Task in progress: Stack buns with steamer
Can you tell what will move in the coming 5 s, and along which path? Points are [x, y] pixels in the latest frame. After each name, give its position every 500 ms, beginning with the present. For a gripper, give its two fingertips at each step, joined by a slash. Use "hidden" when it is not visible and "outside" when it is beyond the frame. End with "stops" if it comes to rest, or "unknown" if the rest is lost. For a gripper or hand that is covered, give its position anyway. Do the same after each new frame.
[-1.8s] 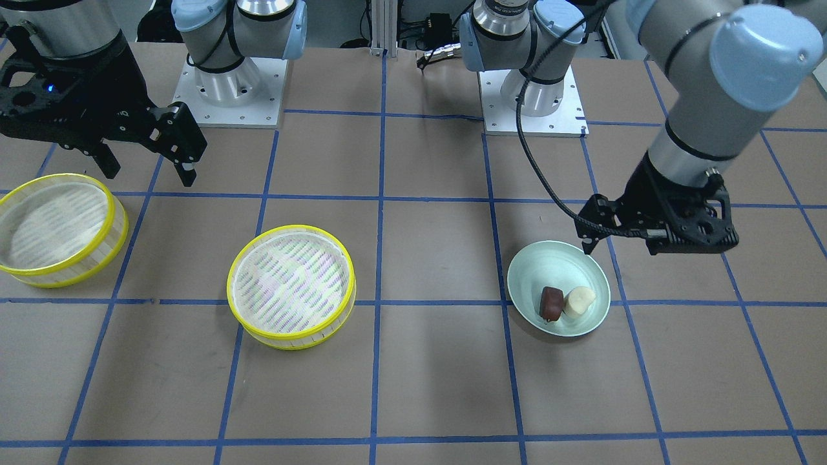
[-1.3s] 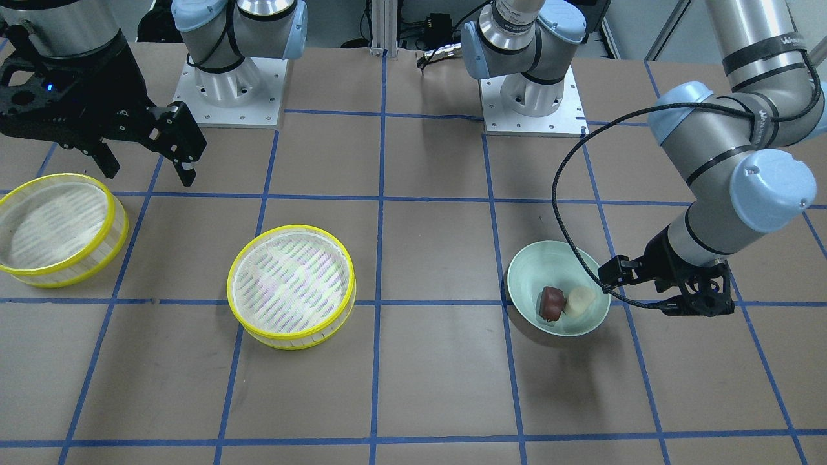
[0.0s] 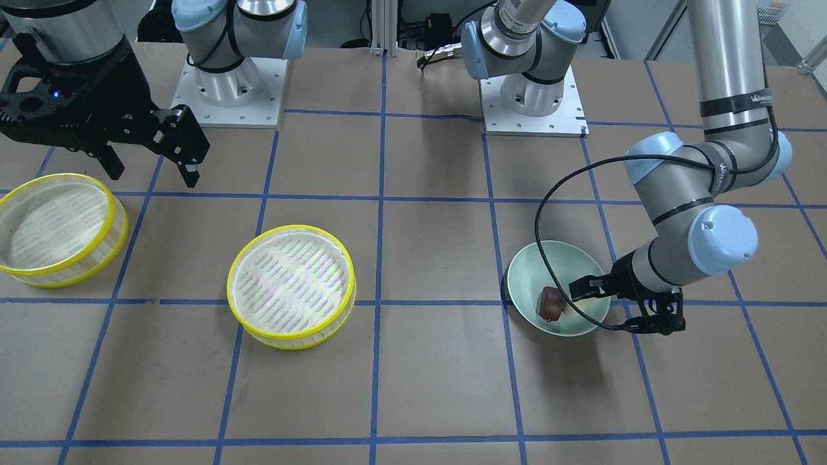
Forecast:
yellow-rimmed steamer tray: [59, 230] [59, 230] [59, 230] [60, 227] [60, 220] [61, 213] [51, 207] [52, 204] [86, 209] [121, 214] [165, 226]
white bun: [580, 301] [580, 301] [580, 301] [567, 302] [539, 303] [511, 304] [426, 287] [346, 269] [336, 270] [327, 272] [319, 273]
robot's left gripper: [615, 294]/[573, 297] [602, 296]/[575, 298] [596, 297]/[573, 299] [587, 298]/[583, 298] [594, 299]/[591, 299] [551, 296]/[549, 296] [411, 278]/[408, 279] [337, 256]/[334, 256] [312, 247]/[293, 253] [338, 242]/[287, 253] [437, 277]/[383, 286]
robot's right gripper: [192, 182]/[123, 175] [126, 195]/[56, 190] [14, 207]/outside outside [13, 215]/outside [10, 220]/outside outside outside outside [9, 206]/[2, 207] [97, 240]/[91, 241]

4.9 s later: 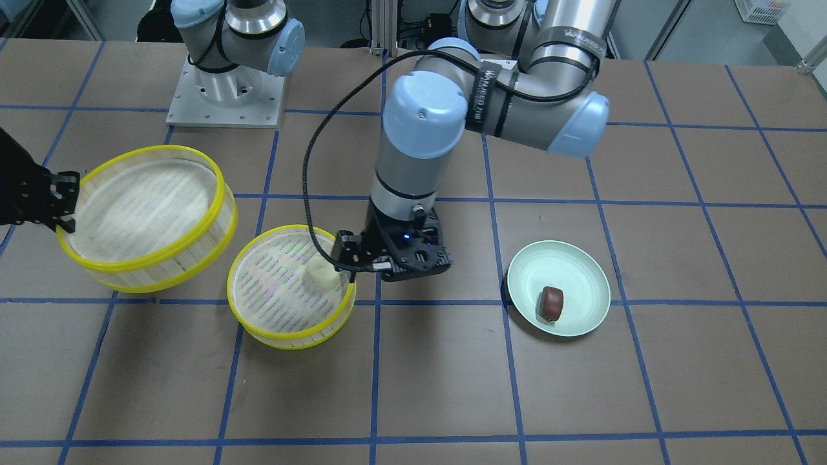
yellow-rimmed steamer tray: [147, 218] [222, 250] [275, 271] [282, 270] [288, 269] [287, 270] [291, 269] stops
brown bun: [552, 304] [552, 304] [552, 304] [552, 304] [552, 304] [551, 305] [557, 308] [567, 302] [564, 274] [536, 253] [494, 236]
robot's left gripper: [406, 269]/[353, 279] [534, 289]/[483, 298] [582, 296]/[533, 302] [586, 305]/[541, 310] [568, 305]/[527, 310] [562, 307]/[538, 309] [557, 309]/[553, 309] [574, 304]/[570, 305] [568, 267]/[564, 267] [564, 257]/[560, 258] [541, 241]/[537, 241]
robot's right gripper: [73, 229]/[66, 230] [177, 276]/[171, 277] [212, 278]/[207, 279] [225, 274]/[220, 275] [224, 280]/[219, 281] [222, 282]/[217, 283] [224, 281]/[219, 282] [235, 279]/[230, 280] [232, 279]/[226, 279] [233, 280]/[228, 280] [246, 275]/[203, 280]

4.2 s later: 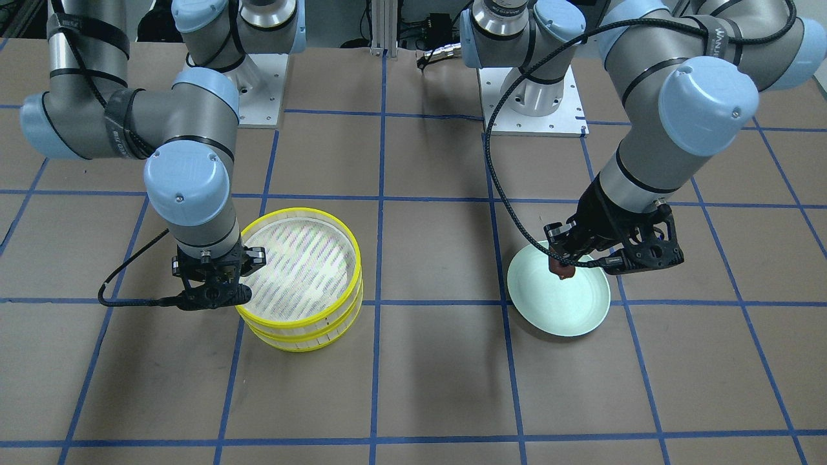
brown bun: [562, 264] [520, 247] [479, 230] [430, 228] [373, 243] [317, 258] [293, 264] [284, 266] stops
robot's left gripper: [566, 260]/[562, 261] [563, 255]/[559, 255] [516, 231]/[512, 232] [407, 206]/[403, 207] [342, 212]/[338, 213] [322, 234]/[313, 236] [345, 235]/[295, 246] [448, 246]/[391, 253] [561, 216]/[499, 218] [590, 197]/[526, 197] [589, 196]/[526, 197]
robot's right gripper: [233, 279]/[227, 280] [233, 280]/[226, 281] [241, 268]/[186, 273] [207, 175]/[129, 177] [195, 141]/[115, 141] [178, 152]/[102, 151] [195, 162]/[125, 160] [209, 165]/[141, 161] [231, 162]/[162, 161] stops

